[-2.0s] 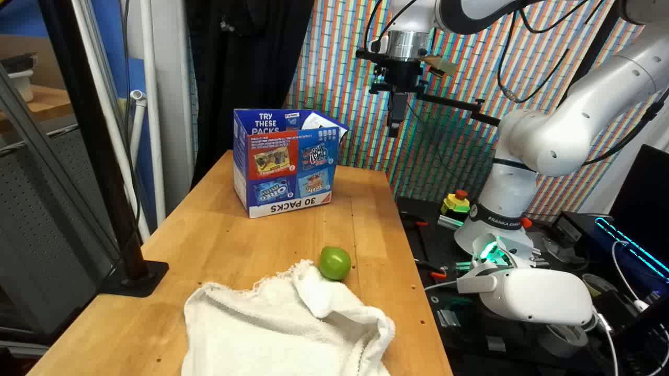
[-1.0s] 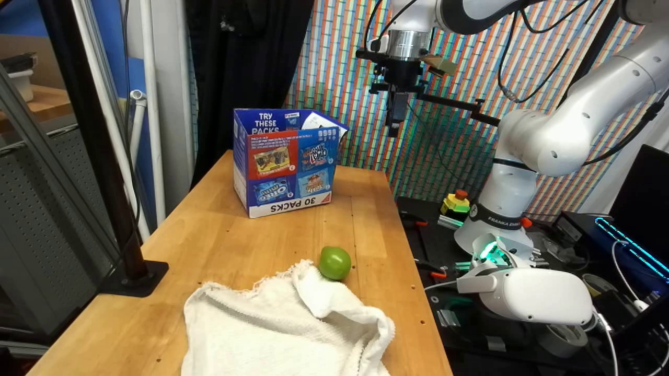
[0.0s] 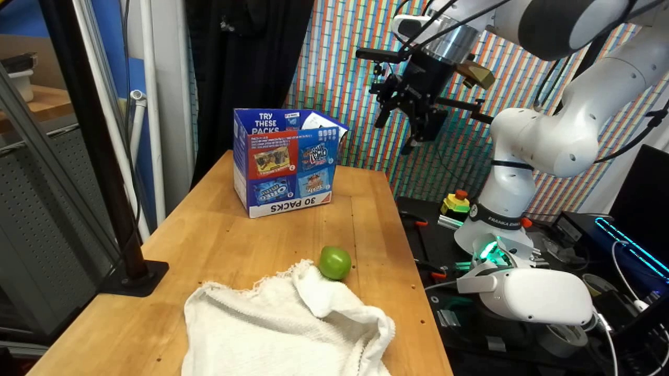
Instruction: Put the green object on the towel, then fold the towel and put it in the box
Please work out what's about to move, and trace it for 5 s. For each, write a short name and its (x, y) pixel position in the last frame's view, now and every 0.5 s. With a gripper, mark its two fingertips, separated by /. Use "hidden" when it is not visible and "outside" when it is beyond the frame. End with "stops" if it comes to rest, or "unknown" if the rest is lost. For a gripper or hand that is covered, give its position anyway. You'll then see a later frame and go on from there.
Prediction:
gripper: (378, 127)/(402, 152) (362, 136)/(397, 168) (320, 179)/(364, 209) (306, 239)/(352, 251) (316, 237)/(355, 233) (323, 242)/(359, 233) (328, 251)/(362, 240) (318, 262)/(354, 249) (313, 264)/(349, 252) (320, 264)/(347, 256) (325, 255)/(353, 251)

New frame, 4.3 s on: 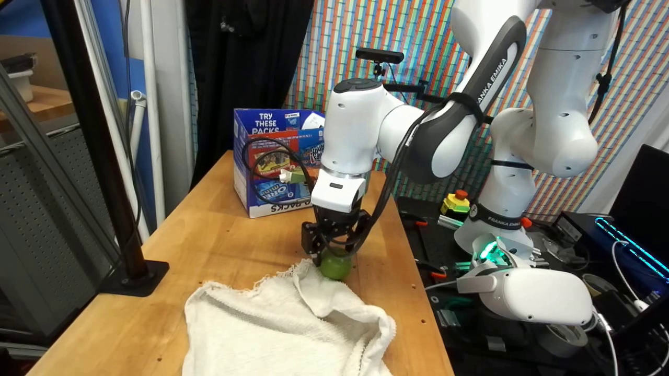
green pear: (334, 263) (342, 260) (349, 257) (356, 256) (345, 291) (334, 327) (324, 357) stops
gripper: (317, 263)/(347, 254) (325, 263)/(352, 257) (321, 237)/(352, 237) (332, 249)/(369, 252) (305, 278)/(352, 280) (293, 333)/(339, 331) (298, 357)/(341, 355) (265, 291)/(315, 298) (289, 229)/(335, 239) (338, 247)/(391, 250) (378, 297)/(429, 288)

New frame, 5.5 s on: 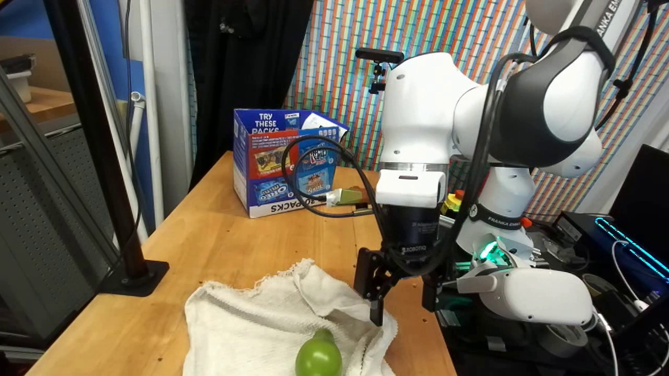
white towel: (287, 328) (287, 328) (289, 327) (294, 327) (297, 330) (291, 330) (280, 328) (268, 326) (260, 321) (254, 313) (249, 307)
gripper: (378, 322)/(426, 309) (362, 329)/(400, 317) (364, 320)/(377, 317) (369, 295)/(372, 295) (392, 325)/(395, 324) (353, 350)/(357, 349) (281, 352)/(285, 351) (269, 357)/(273, 357) (244, 313)/(265, 318) (236, 213)/(267, 231) (249, 214)/(281, 233)

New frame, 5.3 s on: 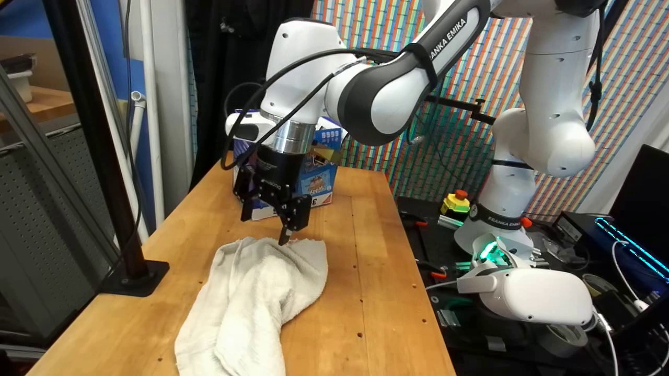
white towel: (249, 307) (249, 307) (249, 307) (250, 307) (251, 308) (251, 308) (265, 308) (292, 306) (309, 305) (320, 304) (331, 302)
gripper: (246, 220)/(281, 242) (237, 223)/(275, 250) (238, 217)/(273, 244) (257, 232)/(292, 253) (268, 249)/(306, 267) (278, 259)/(307, 270) (298, 263)/(306, 265) (330, 263)/(336, 264) (365, 266)/(371, 267) (351, 242)/(370, 248) (349, 219)/(382, 232)

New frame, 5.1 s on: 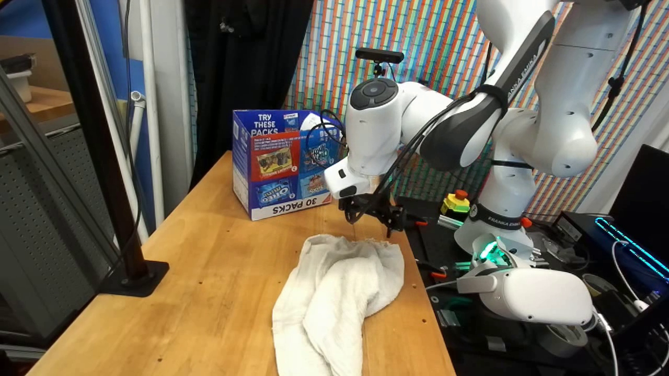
white towel: (332, 302) (332, 302) (332, 302) (332, 302) (332, 302) (333, 300) (334, 291) (336, 283) (342, 286) (349, 295) (346, 315)
gripper: (353, 221)/(386, 233) (375, 220)/(408, 234) (376, 235)/(410, 254) (365, 238)/(398, 260) (368, 238)/(399, 258) (378, 250)/(396, 261) (368, 235)/(372, 238) (363, 200)/(367, 204) (383, 217)/(388, 221) (403, 251)/(410, 255) (398, 282)/(406, 287)

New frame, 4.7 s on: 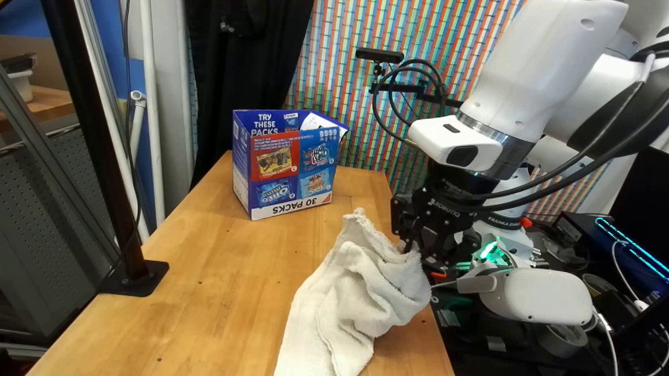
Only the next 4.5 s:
white towel: (348, 298) (344, 322) (337, 329) (333, 333) (323, 319) (328, 305) (344, 296) (352, 289) stops
gripper: (402, 260)/(409, 264) (394, 296)/(403, 300) (373, 322)/(381, 326) (352, 326)/(360, 330) (330, 297)/(337, 301) (326, 272)/(331, 275) (350, 268)/(361, 274) (346, 231)/(374, 245) (366, 217)/(414, 238) (398, 258)/(454, 280)

